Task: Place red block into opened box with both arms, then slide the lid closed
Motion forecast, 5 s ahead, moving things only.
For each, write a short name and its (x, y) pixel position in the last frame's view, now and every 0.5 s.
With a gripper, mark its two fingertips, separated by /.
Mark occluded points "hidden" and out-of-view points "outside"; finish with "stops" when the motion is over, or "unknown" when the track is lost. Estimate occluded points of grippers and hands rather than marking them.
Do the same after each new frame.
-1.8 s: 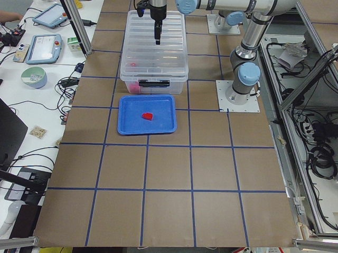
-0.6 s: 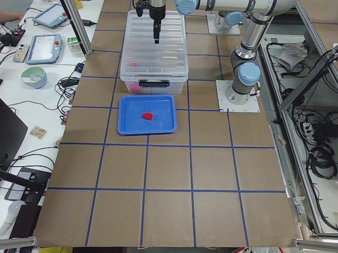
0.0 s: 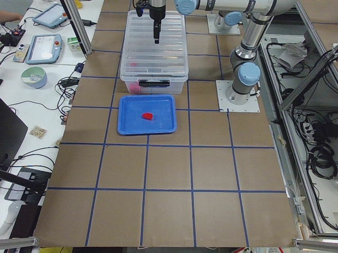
red block: (147, 116) (147, 116) (147, 116) (147, 116) (147, 116) (147, 116) (147, 116) (147, 116) (147, 116) (143, 114) (140, 101)
clear ribbed plastic lid: (155, 44) (155, 36) (156, 28) (156, 22) (156, 19) (156, 17) stops
black robot gripper: (157, 43)/(157, 39) (157, 43)/(157, 39) (157, 43)/(157, 39) (157, 51)/(156, 48) (156, 69)/(154, 65) (156, 86)/(153, 83) (154, 101)/(151, 97) (151, 110)/(151, 104) (148, 119)/(150, 111) (144, 119)/(146, 113) (142, 105)/(144, 100)

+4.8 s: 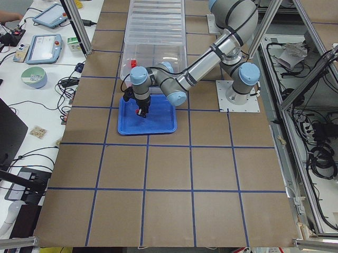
red block: (140, 112) (140, 88) (142, 71) (151, 67) hidden hidden hidden hidden hidden hidden hidden
black robot gripper: (142, 116)/(144, 112) (142, 92)/(144, 88) (145, 74)/(147, 70) (154, 70)/(156, 65) (156, 64)/(157, 60) (154, 59)/(154, 54) (152, 53)/(152, 48) (154, 47)/(153, 42) (157, 41)/(158, 36) stops

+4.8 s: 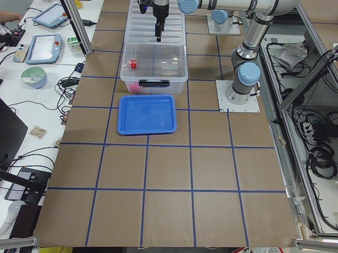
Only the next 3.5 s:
clear ribbed plastic lid: (156, 15) (156, 22) (156, 29) (155, 36) stops

